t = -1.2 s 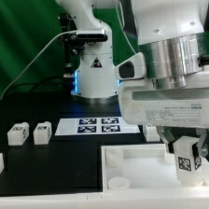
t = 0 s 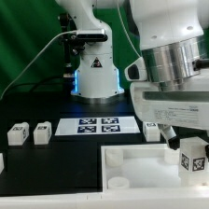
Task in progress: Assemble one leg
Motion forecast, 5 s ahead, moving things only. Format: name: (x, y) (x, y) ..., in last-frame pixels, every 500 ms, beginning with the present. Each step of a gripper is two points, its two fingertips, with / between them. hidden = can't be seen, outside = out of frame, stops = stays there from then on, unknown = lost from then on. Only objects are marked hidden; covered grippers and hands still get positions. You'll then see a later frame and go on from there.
gripper: (178, 149)/outside (172, 154)/outside (180, 154)/outside (185, 152)/(206, 151) (188, 150)/(203, 155) (198, 149)/(202, 156) (198, 147)/(203, 158) (193, 140)/outside (178, 145)/outside (174, 149)/outside (171, 155)/outside

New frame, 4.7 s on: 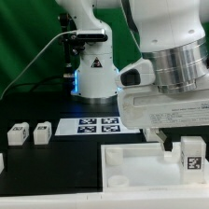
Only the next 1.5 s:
white table leg with markers: (193, 160) (193, 160) (190, 160) (183, 161)
white square tabletop: (155, 167) (155, 167) (153, 167) (148, 167)
gripper: (172, 150)/outside (170, 155)/outside (180, 152)/(200, 151) (173, 153)/(192, 155)

